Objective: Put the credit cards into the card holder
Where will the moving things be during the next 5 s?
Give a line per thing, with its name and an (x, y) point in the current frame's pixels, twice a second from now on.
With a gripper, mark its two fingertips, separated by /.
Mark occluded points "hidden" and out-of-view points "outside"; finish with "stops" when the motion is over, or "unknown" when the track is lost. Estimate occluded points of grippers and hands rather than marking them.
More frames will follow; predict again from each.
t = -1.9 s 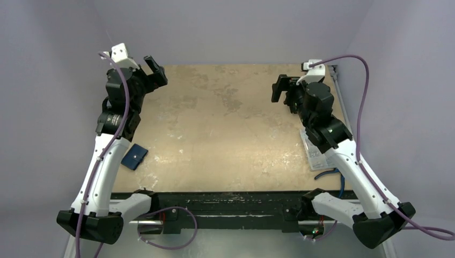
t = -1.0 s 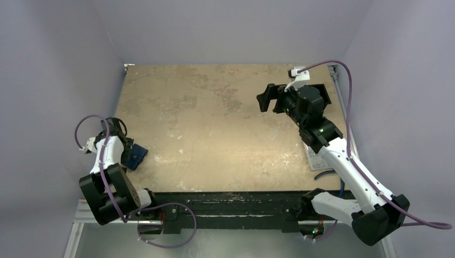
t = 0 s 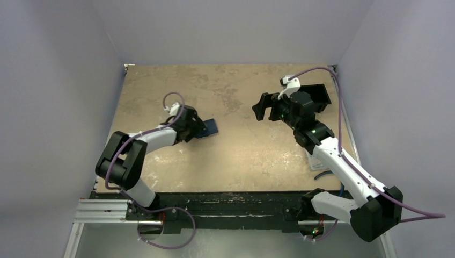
blue card holder: (206, 128) (225, 131) (224, 131) (226, 139) (226, 142) stops
robot's left gripper: (195, 137)/(205, 128) (202, 136)/(220, 131) (212, 122)/(223, 124) (216, 138)/(222, 138) (218, 136)/(222, 136) (223, 136)/(224, 136) stops
robot's right gripper: (253, 106)/(273, 103) (244, 132)/(255, 132) (233, 136)/(237, 139) (231, 127)/(234, 128) (234, 131)/(244, 130) (225, 139)/(233, 137) (227, 137)/(232, 136) (234, 137)/(234, 137) (225, 133)/(233, 131) (227, 139)/(232, 137) (235, 137)/(235, 137)

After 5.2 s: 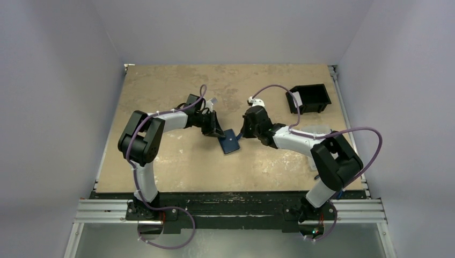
blue card holder: (229, 142) (224, 142) (224, 143) (227, 142) (228, 140) (221, 144) (214, 147) (211, 138) (205, 124) (200, 119) (194, 120)
robot's left gripper: (224, 136)/(225, 136) (212, 136)/(222, 136) (207, 144)/(218, 145) (219, 144)/(224, 144) (219, 144)/(223, 143) (221, 138)/(225, 138) (213, 146)/(215, 145) (210, 145)/(211, 145) (195, 129)/(200, 127) (179, 119)/(187, 111) (172, 113)/(179, 107)
robot's right gripper: (241, 131)/(241, 131) (234, 137)/(234, 137) (240, 136)/(243, 137) (234, 139)/(239, 139) (238, 133)/(240, 133) (230, 136)/(231, 136) (221, 141)/(224, 141) (216, 142)/(219, 143) (207, 121)/(207, 121) (193, 118)/(198, 117) (179, 131)/(187, 130)

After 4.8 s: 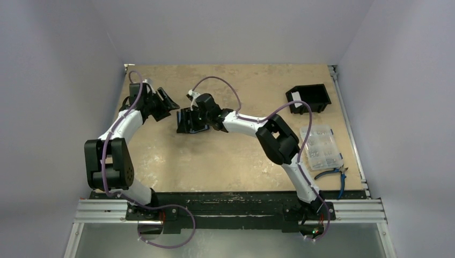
blue card holder: (193, 120) (195, 119) (197, 120) (198, 120) (198, 120) (198, 120) (198, 120) (204, 114) (207, 110) stops
robot's left gripper: (170, 113)/(178, 107) (183, 118)/(185, 117) (183, 125)/(184, 123) (183, 124)/(185, 123) (183, 124)/(185, 123) (183, 124)/(185, 123) (183, 124)/(185, 123) (184, 124)/(185, 123) (184, 124)/(186, 123) (194, 113)/(197, 112) (205, 117)/(206, 116)
robot's right gripper: (178, 130)/(187, 128) (190, 122)/(194, 122) (194, 118)/(203, 118) (190, 121)/(205, 112) (186, 120)/(199, 109) (187, 126)/(200, 114) (188, 125)/(200, 114) (195, 122)/(207, 112) (207, 105)/(222, 98) (215, 101)/(229, 96) (209, 99)/(216, 98)

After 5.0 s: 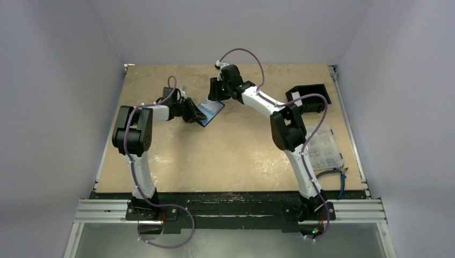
blue card holder: (208, 111) (205, 111) (193, 120) (183, 124) stops
robot's left gripper: (205, 118)/(206, 117) (195, 119)/(196, 118) (184, 128)/(186, 127) (172, 111)/(179, 108) (203, 112)/(213, 112) (202, 117)/(213, 117) stops
robot's right gripper: (209, 98)/(216, 97) (212, 106)/(217, 106) (201, 115)/(206, 115) (200, 108)/(214, 105) (293, 68)/(313, 75) (291, 86)/(308, 90) (291, 90)/(306, 95) (287, 94)/(301, 99) (287, 96)/(298, 100) stops

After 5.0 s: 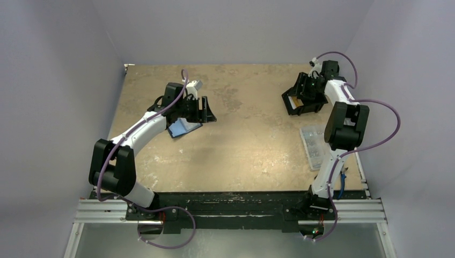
gold credit card: (298, 101) hidden hidden hidden hidden hidden (297, 100) (298, 98) (303, 91) (271, 100) (226, 116)
robot's left gripper: (205, 118)/(216, 119) (206, 119)/(216, 119) (206, 119)/(216, 119) (206, 119)/(216, 119) (206, 119)/(216, 119) (206, 119)/(216, 120) (207, 120)/(217, 120) (207, 120)/(217, 120) (206, 121)/(216, 121) (200, 120)/(211, 120) (159, 127)/(168, 118)
robot's right gripper: (289, 94)/(297, 97) (289, 94)/(300, 98) (287, 97)/(302, 102) (285, 98)/(296, 102) (286, 97)/(293, 100) (288, 98)/(292, 100) (291, 97)/(294, 98) (295, 96)/(296, 96) (305, 85)/(305, 86) (277, 100)/(277, 100) (209, 115)/(210, 115)

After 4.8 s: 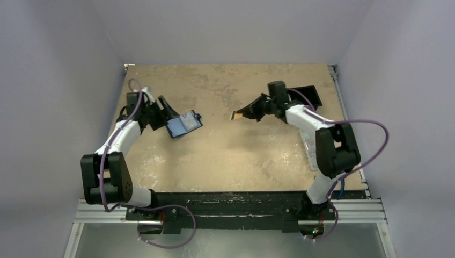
gold credit card: (237, 115) (210, 116) (186, 115) (188, 112) (188, 115) (188, 118) (188, 120) (188, 122) stops
robot's left gripper: (168, 122)/(179, 115) (164, 128)/(170, 122) (166, 130)/(177, 123) (168, 130)/(172, 127) stops
robot's right gripper: (237, 113)/(237, 113) (185, 109)/(185, 109) (184, 112)/(184, 112) (185, 110)/(185, 110) (185, 114)/(185, 114) (184, 116)/(185, 116) (185, 119)/(185, 119) (187, 120)/(187, 120) (186, 121)/(186, 121) (184, 122)/(184, 122) (182, 123)/(189, 123)

